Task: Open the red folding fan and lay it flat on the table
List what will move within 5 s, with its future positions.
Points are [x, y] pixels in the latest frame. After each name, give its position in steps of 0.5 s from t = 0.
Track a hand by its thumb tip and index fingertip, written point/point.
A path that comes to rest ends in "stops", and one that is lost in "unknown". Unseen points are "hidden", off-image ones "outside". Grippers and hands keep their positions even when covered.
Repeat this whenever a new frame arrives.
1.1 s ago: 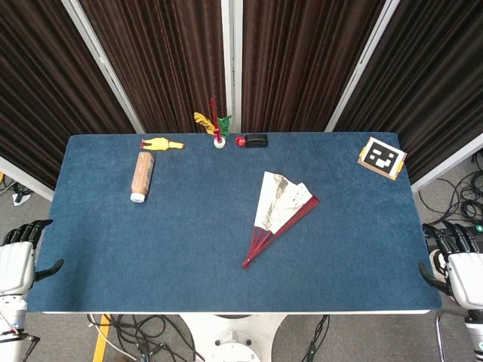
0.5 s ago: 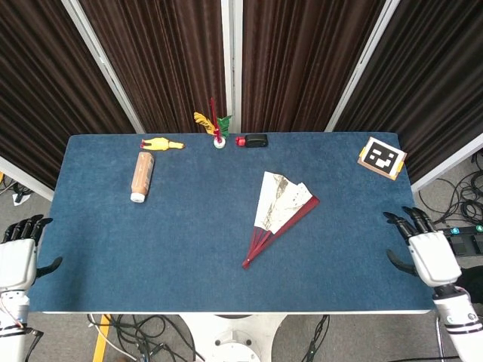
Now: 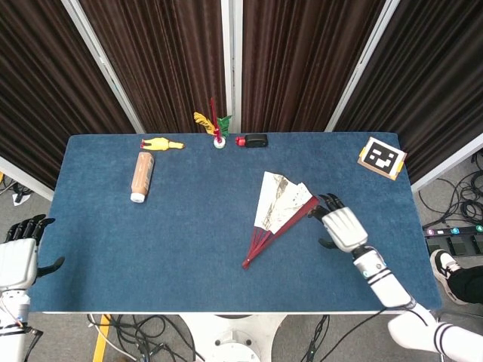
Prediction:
red folding fan: [278, 210] [278, 210] [275, 210] [281, 207] [260, 202] [230, 207] [215, 206] [208, 206] [203, 207] [203, 203] [219, 195]
left robot hand: [64, 258]/[54, 219] [65, 256]/[55, 218] [66, 254]/[56, 216] [87, 237]/[78, 197] [129, 213]/[115, 167] [184, 210]/[179, 163] [192, 213]/[203, 168] [192, 210]/[210, 179] [192, 209]/[204, 193] [189, 209]/[195, 198] [163, 206]/[164, 196]
right robot hand: [319, 241]/[309, 215] [294, 233]/[284, 213] [285, 228]/[275, 213] [287, 216]/[272, 202] [278, 204]/[268, 192] [249, 209]/[239, 195] [234, 207]/[225, 194] [226, 204]/[217, 192] [223, 207]/[214, 194] [227, 205]/[220, 193] [253, 204]/[242, 191]

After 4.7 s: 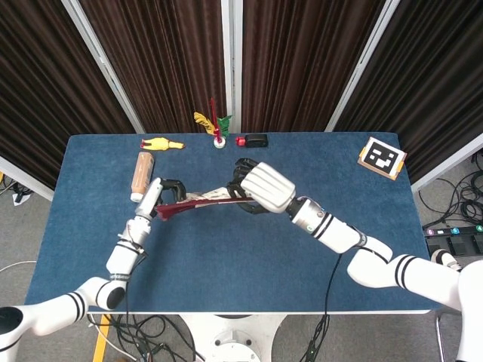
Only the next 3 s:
red folding fan: [211, 199] [224, 192] [231, 191] [238, 193] [245, 200] stops
left robot hand: [177, 207]/[183, 198] [153, 206]/[151, 195] [148, 205]/[146, 192] [149, 207]/[148, 183] [160, 213]/[160, 165] [154, 214]/[151, 167] [92, 218]/[72, 175]
right robot hand: [239, 203]/[229, 192] [263, 204]/[250, 190] [275, 210]/[264, 196] [287, 214]/[276, 199] [306, 222]/[283, 192] [321, 234]/[295, 193] [370, 229]/[361, 188]

